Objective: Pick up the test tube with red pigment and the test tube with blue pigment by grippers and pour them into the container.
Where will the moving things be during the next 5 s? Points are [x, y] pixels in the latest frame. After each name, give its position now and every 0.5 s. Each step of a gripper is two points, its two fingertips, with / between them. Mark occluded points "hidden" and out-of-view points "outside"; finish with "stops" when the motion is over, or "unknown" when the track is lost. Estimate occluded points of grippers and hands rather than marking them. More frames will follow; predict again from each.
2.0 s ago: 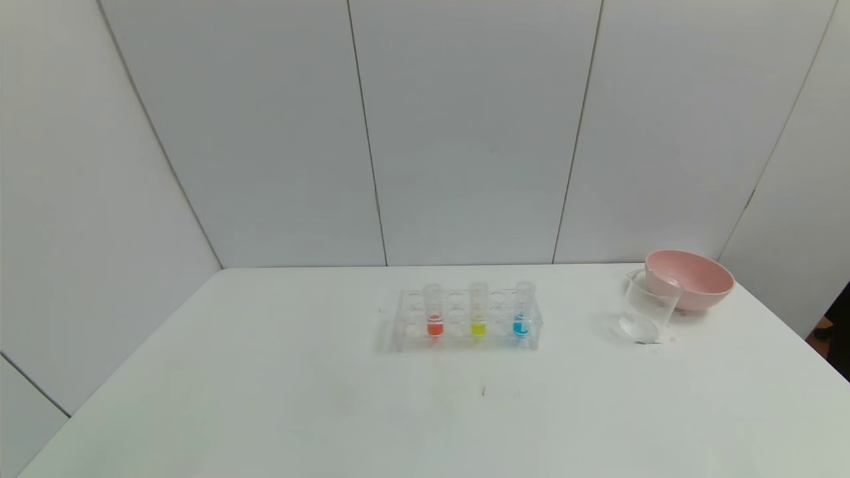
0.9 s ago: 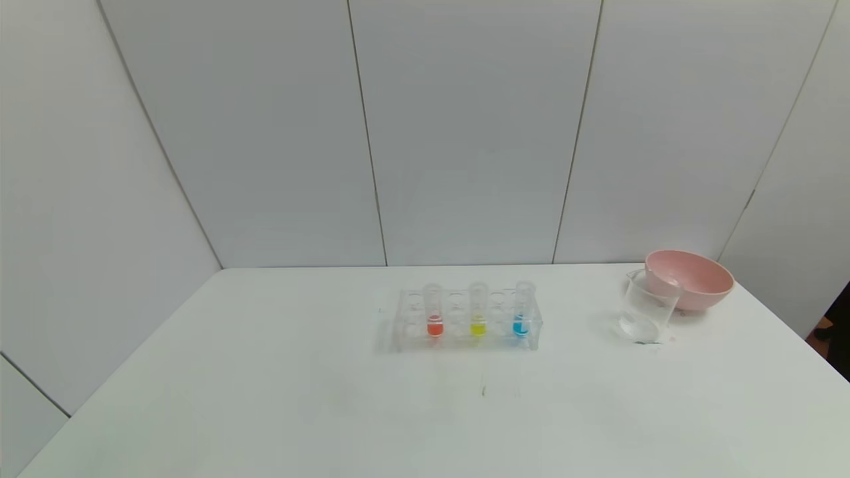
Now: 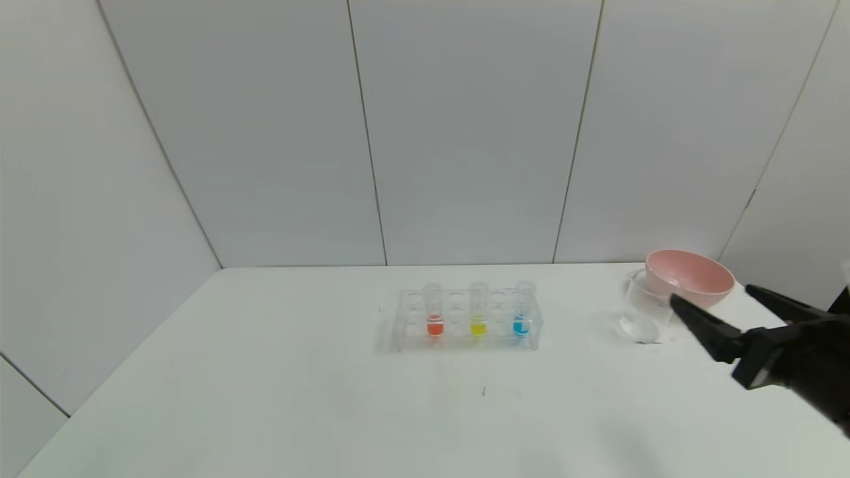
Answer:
robot's right gripper: [673, 299]/[746, 290] [513, 325]/[587, 309] [438, 353]/[508, 332] [405, 337]/[469, 318] [401, 312]/[460, 298] [398, 311]/[456, 297] [405, 313]/[448, 303] [427, 308]/[439, 306] [425, 306]/[438, 303] [427, 283]/[430, 282] [429, 282]/[433, 281]

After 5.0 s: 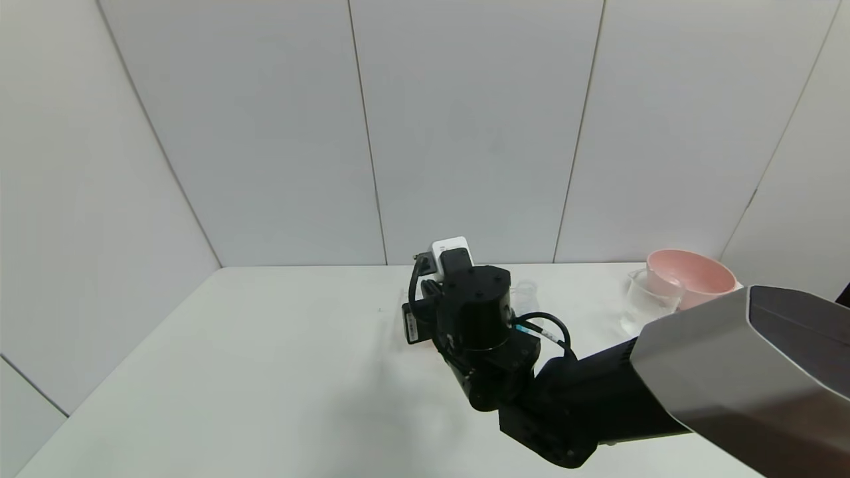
robot's right gripper: [429, 282]/[433, 281] [434, 290]/[442, 288] [415, 299]/[455, 289] [404, 319]/[455, 306] [402, 319]/[455, 306] [405, 301]/[458, 290] [407, 301]/[456, 291] [424, 299]/[439, 295] [423, 296]/[438, 293] [422, 268]/[438, 265] [423, 256]/[440, 253]

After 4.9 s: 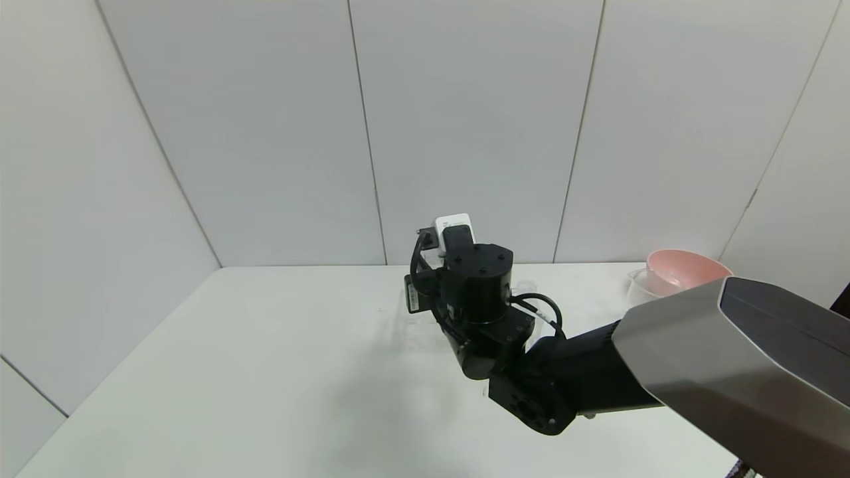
test tube with red pigment: hidden hidden [558, 332] [652, 332] [774, 318] [783, 279] [729, 265] [722, 263] [730, 265] [738, 269] [737, 272]
robot's right gripper: [423, 257]/[440, 254] [431, 261]/[448, 257] [486, 304]/[503, 296] [632, 320]/[645, 310] [758, 307]/[767, 298] [764, 269]/[775, 261] [705, 258]/[715, 251] [701, 261]/[710, 251] [704, 264]/[711, 253] [723, 273]/[728, 261] [715, 279]/[719, 266]

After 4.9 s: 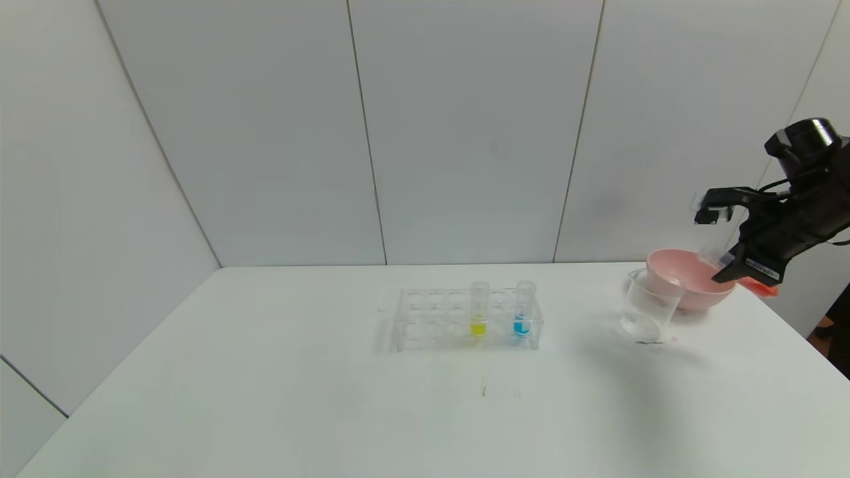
test tube with red pigment: [738, 272] [731, 271] [723, 269] [716, 268] [719, 259] [724, 250] [720, 248] [717, 254] [733, 257] [753, 259] [776, 259]
robot's right gripper: [717, 278]/[721, 265] [708, 277]/[712, 263] [707, 276]/[708, 262] [704, 276]/[704, 261] [710, 269]/[708, 254] [716, 260]/[712, 244] [714, 258]/[709, 242] [709, 259]/[705, 244] [708, 263]/[711, 250] [733, 258]/[739, 249] [754, 260]/[762, 254]

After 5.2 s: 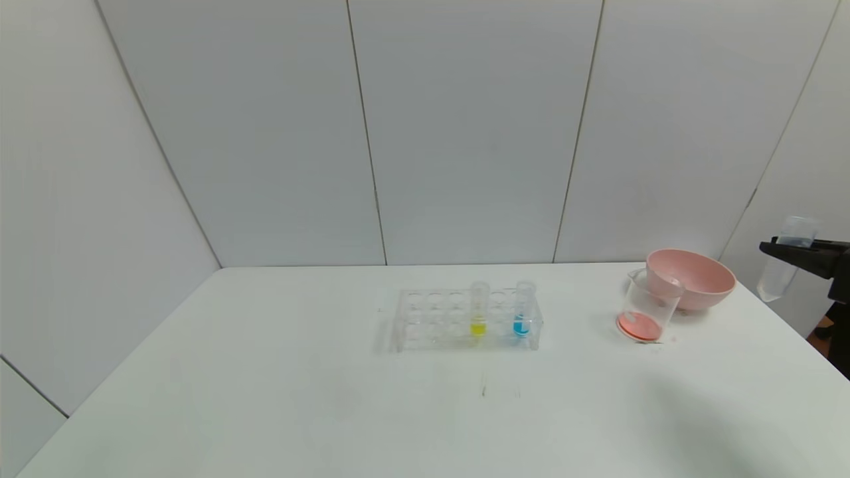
test tube with red pigment: [786, 259] [776, 253] [734, 242] [708, 249] [688, 277] [686, 281] stops
robot's right gripper: [767, 247]/[777, 243] [762, 241]/[774, 239] [723, 227]/[736, 226] [695, 236]/[709, 235] [683, 236]/[716, 234] [685, 234]/[726, 232] [665, 269]/[721, 267] [613, 304]/[685, 303] [530, 320]/[597, 315] [513, 298]/[572, 293] [503, 289]/[559, 285]

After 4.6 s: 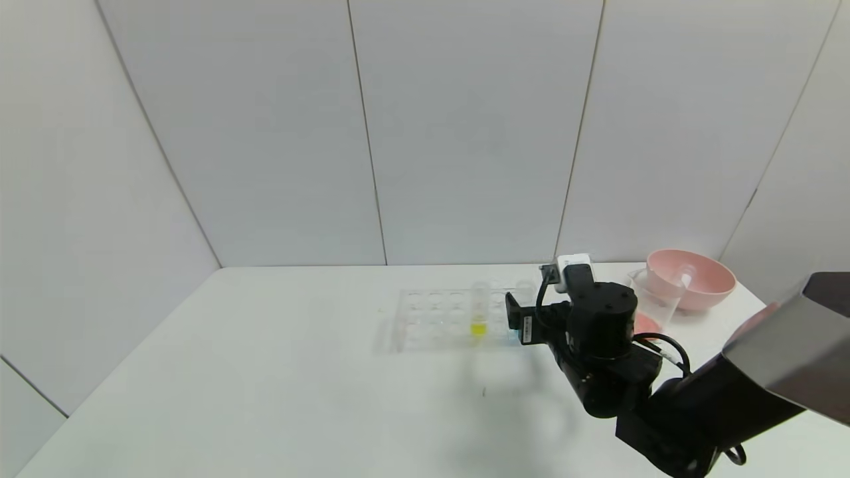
test tube with blue pigment: [522, 311] [522, 311] [522, 311] [522, 311] [522, 311] hidden hidden hidden [664, 300] [706, 289] [739, 278]
robot's right gripper: [512, 295]/[570, 290] [503, 289]/[559, 285] [511, 289]/[547, 286] [520, 291]/[535, 289] [520, 287]/[535, 286] [528, 255]/[543, 253] [532, 247]/[548, 246] [561, 275]/[576, 270] [687, 281]/[700, 277] [764, 285]/[776, 279] [729, 260]/[739, 253]

